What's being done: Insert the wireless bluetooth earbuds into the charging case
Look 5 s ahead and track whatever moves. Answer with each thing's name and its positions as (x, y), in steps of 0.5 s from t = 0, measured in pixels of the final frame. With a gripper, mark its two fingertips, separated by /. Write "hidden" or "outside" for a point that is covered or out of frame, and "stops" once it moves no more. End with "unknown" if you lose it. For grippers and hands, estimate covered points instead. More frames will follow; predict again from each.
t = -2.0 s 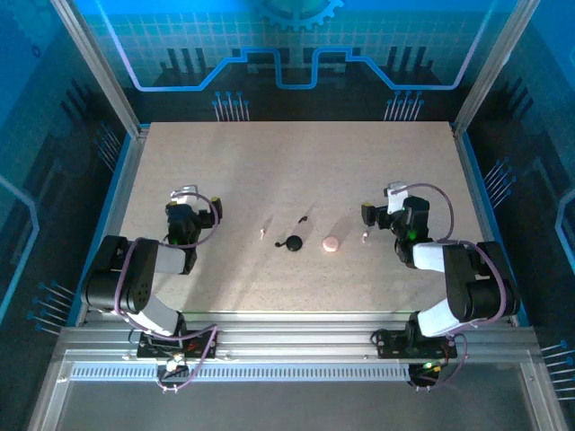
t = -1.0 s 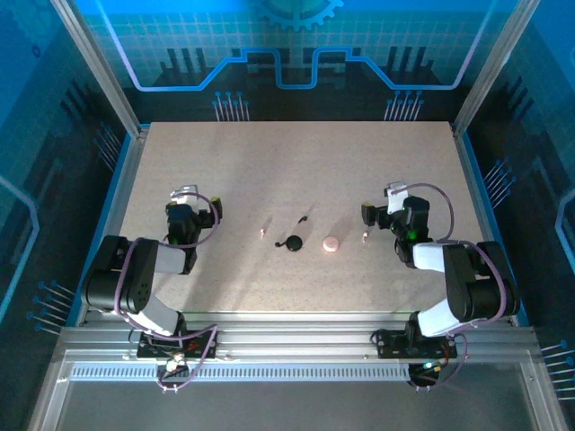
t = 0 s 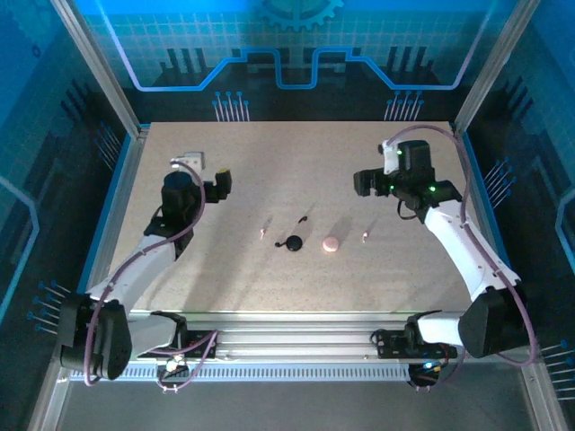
pink charging case: (331, 243) (331, 243) (331, 243) (331, 243) (332, 244) (333, 244) (321, 214) (305, 218) (299, 220) stops
robot's left gripper: (192, 171)/(223, 171) (212, 210)/(236, 206) (215, 225)/(237, 219) (212, 229)/(235, 222) (212, 229)/(235, 222) (215, 231)/(237, 226) (258, 231)/(270, 238) (281, 230)/(290, 244) (294, 226)/(302, 241) (295, 221)/(303, 232) (298, 222)/(302, 227)
robot's right gripper: (360, 178)/(392, 174) (328, 235)/(354, 233) (320, 243)/(345, 239) (320, 245)/(341, 242) (324, 245)/(341, 242) (326, 244)/(341, 242) (314, 208)/(327, 212) (299, 212)/(308, 218) (294, 217)/(303, 222) stops

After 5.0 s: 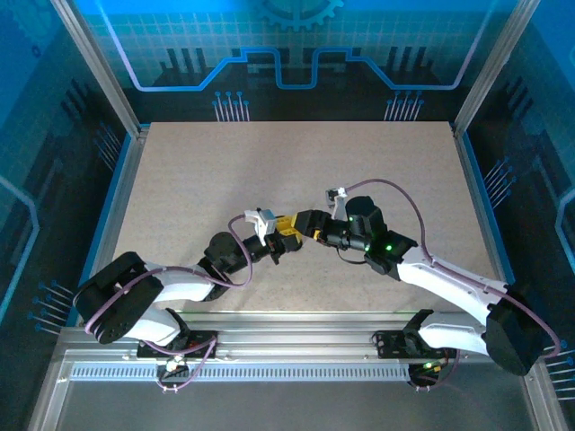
pink charging case: (299, 223) (301, 224) (306, 239) (307, 240) (307, 242) (308, 243) (311, 245) (312, 251) (302, 254) stops
robot's left gripper: (298, 221)/(302, 227) (299, 223)/(302, 227) (305, 235)/(307, 241) (307, 239)/(308, 245) (307, 240)/(308, 246) (307, 239)/(308, 246) (298, 239)/(302, 258) (295, 251)/(298, 269) (298, 249)/(300, 266) (299, 250)/(301, 264) (300, 254)/(301, 261)
robot's right gripper: (293, 220)/(303, 225) (315, 211)/(333, 206) (325, 244)/(331, 222) (320, 250)/(319, 231) (317, 250)/(316, 237) (316, 245)/(315, 240) (322, 245)/(322, 241) (319, 253)/(319, 249) (312, 256)/(311, 252) stops

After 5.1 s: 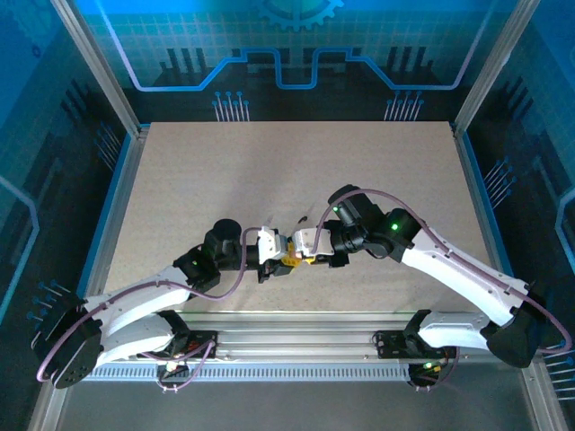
pink charging case: (299, 251) (300, 252) (301, 252) (301, 252) (303, 251) (304, 249) (305, 248) (304, 247) (303, 246) (287, 237) (224, 210)
robot's left gripper: (300, 254)/(301, 261) (300, 254)/(301, 260) (300, 255)/(301, 261) (300, 254)/(301, 260) (300, 252)/(301, 258) (302, 254)/(303, 260) (303, 250)/(304, 257) (303, 250)/(304, 257) (303, 249)/(304, 256) (293, 242)/(295, 248) (228, 213)/(232, 215)
robot's right gripper: (307, 256)/(306, 250) (309, 260)/(308, 242) (306, 260)/(304, 243) (306, 257)/(306, 240) (309, 247)/(310, 231) (313, 235)/(316, 219) (314, 245)/(317, 227) (312, 246)/(314, 228) (311, 239)/(314, 222) (311, 229)/(319, 210) (303, 207)/(319, 202)

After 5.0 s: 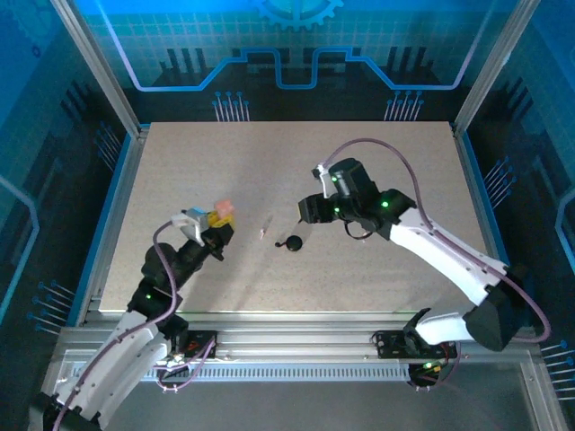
pink charging case: (224, 210) (212, 213) (200, 216) (193, 218) (193, 218) (194, 219) (199, 221) (217, 226) (252, 230) (277, 228) (278, 228)
robot's left gripper: (227, 213)/(232, 215) (201, 217)/(206, 217) (198, 221)/(203, 221) (197, 221)/(202, 221) (197, 221)/(202, 221) (197, 221)/(202, 221) (199, 222)/(204, 222) (218, 228)/(223, 229) (256, 235)/(259, 238) (279, 232)/(281, 236) (282, 231)/(283, 236)
robot's right gripper: (303, 207)/(318, 203) (275, 217)/(293, 215) (262, 221)/(279, 220) (257, 228)/(271, 227) (257, 232)/(269, 231) (260, 231)/(268, 231) (268, 230)/(273, 229) (273, 221)/(278, 221) (287, 209)/(292, 207) (294, 217)/(298, 213) (291, 215)/(295, 211)

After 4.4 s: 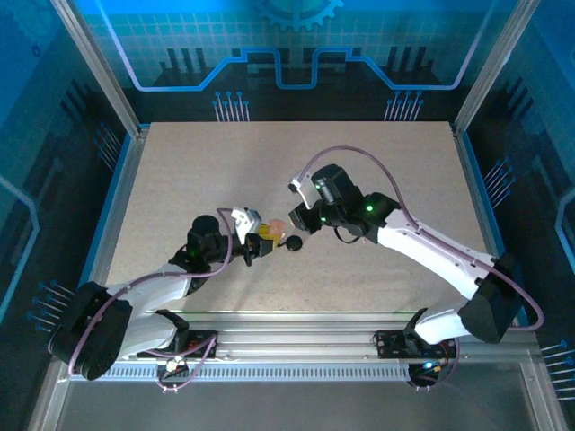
pink charging case: (277, 228) (278, 228) (279, 227) (279, 227) (279, 227) (279, 228) (279, 230) (279, 231) (279, 231) (274, 221) (250, 215)
pink earbud: hidden hidden hidden hidden hidden hidden hidden (284, 237) (309, 262) (305, 282) (303, 286)
robot's left gripper: (277, 233)/(279, 237) (281, 232)/(283, 237) (282, 231)/(284, 236) (282, 231)/(284, 236) (282, 230)/(284, 235) (281, 231)/(283, 236) (282, 234)/(283, 239) (282, 235)/(283, 240) (282, 235)/(284, 240) (276, 224)/(279, 229) (253, 218)/(257, 221)
robot's right gripper: (293, 215)/(297, 211) (292, 215)/(296, 210) (286, 220)/(290, 215) (284, 220)/(288, 215) (281, 221)/(285, 217) (280, 223)/(284, 218) (280, 227)/(283, 221) (281, 228)/(283, 221) (281, 229)/(282, 221) (298, 227)/(303, 221) (308, 266)/(317, 262)

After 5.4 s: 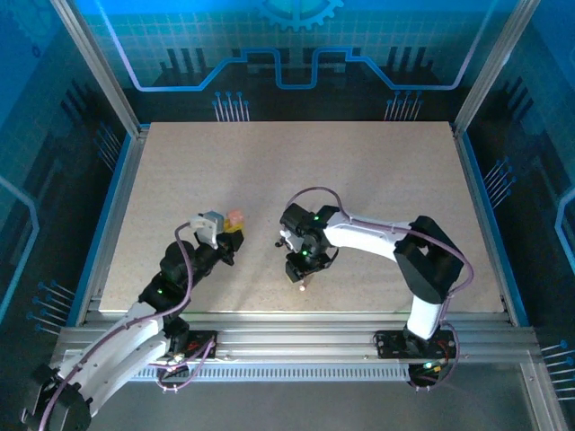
pink earbud: (303, 286) (303, 286) hidden hidden (305, 288) (305, 288) (308, 287) (315, 285) (319, 284) hidden hidden
robot's right gripper: (295, 279)/(304, 275) (289, 283)/(298, 278) (294, 285)/(304, 279) (306, 292)/(316, 285) (307, 282)/(321, 279) (306, 284)/(319, 283) (302, 287)/(313, 286) (312, 287)/(323, 285) (318, 281)/(331, 280) (300, 285)/(312, 285) (304, 292)/(317, 292)

